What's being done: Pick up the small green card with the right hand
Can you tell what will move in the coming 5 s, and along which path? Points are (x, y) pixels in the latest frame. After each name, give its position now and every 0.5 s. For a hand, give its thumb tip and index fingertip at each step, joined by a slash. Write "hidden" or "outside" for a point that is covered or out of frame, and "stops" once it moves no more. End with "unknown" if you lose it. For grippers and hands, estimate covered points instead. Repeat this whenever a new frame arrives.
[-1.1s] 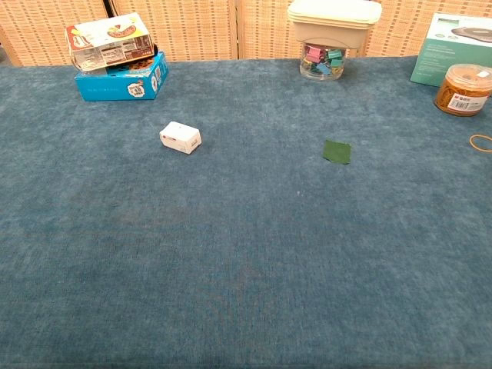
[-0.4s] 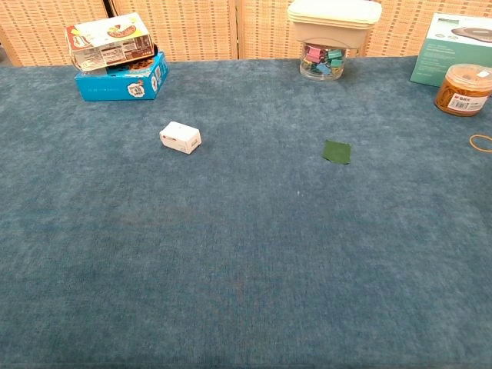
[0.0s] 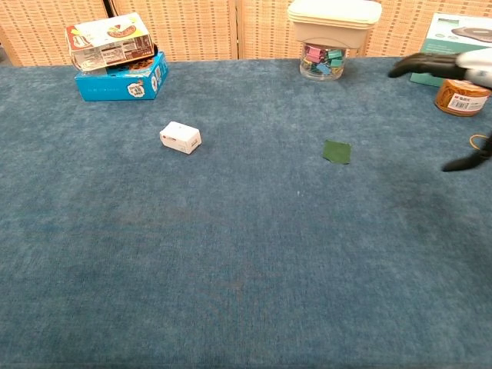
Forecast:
right robot hand: (444, 168)/(390, 75) (360, 159)/(322, 88) (331, 166)/(299, 103) (339, 165)/(307, 104) (337, 167)/(305, 106) (335, 164)/(307, 105) (336, 159)/(312, 109) (338, 158)/(318, 119) (339, 157)/(327, 134) (340, 150)/(330, 137) (339, 147)/(334, 141)

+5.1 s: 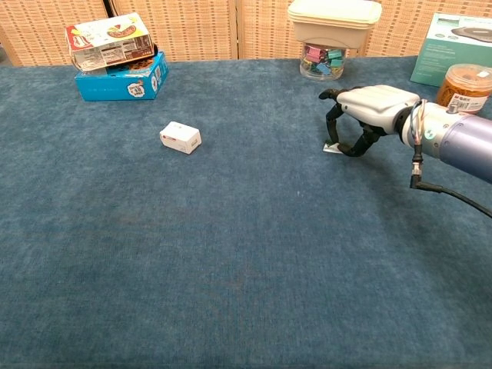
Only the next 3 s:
small green card with white back: (336, 148) (336, 148) (336, 147) (342, 138) (353, 112) (391, 88) hidden
right robot hand: (339, 147)/(335, 142) (339, 148)/(336, 143) (338, 146)/(336, 142) (349, 134)/(346, 130) (362, 104)/(360, 99) (399, 76)/(400, 72) outside

